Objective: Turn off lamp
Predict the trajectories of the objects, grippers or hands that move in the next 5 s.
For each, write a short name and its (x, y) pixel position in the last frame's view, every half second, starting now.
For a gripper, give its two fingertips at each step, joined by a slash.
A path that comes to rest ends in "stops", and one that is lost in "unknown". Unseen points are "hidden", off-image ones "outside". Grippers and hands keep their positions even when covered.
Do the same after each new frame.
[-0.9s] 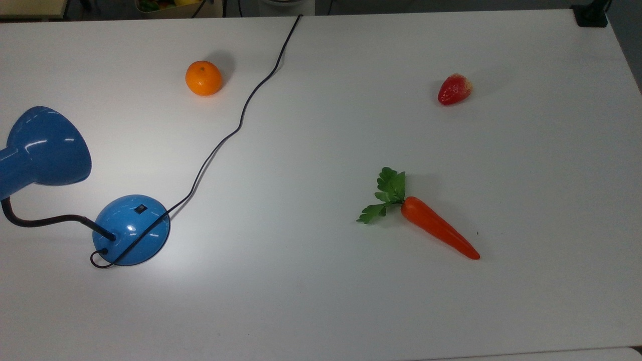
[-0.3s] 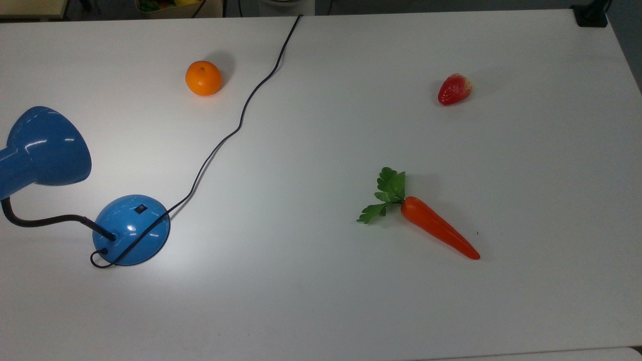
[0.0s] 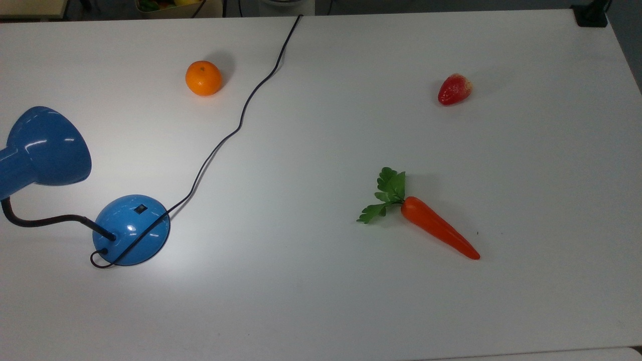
gripper: outside outside (175, 21)/(177, 22) (166, 78)/(166, 78) (171, 131)/(172, 131) (153, 169)/(153, 169) (138, 189)/(139, 189) (137, 196)/(137, 197) (139, 201)/(139, 201) stops

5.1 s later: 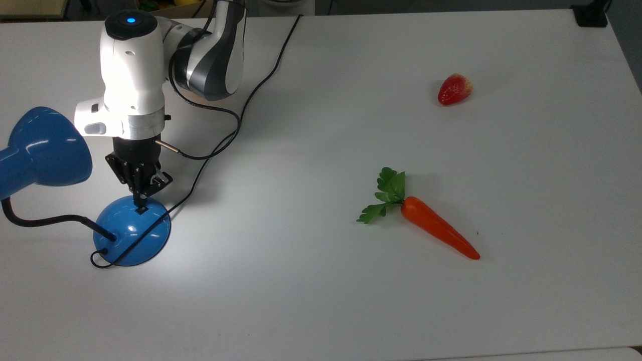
gripper: (141, 204)/(141, 204) (146, 205)/(146, 205) (147, 206)/(148, 206) (151, 203)/(152, 203) (157, 183)/(157, 183) (165, 148)/(166, 148) (175, 116)/(176, 117) (181, 85)/(181, 85) (199, 62)/(201, 62) (179, 44)/(187, 45) (159, 40)/(190, 42)

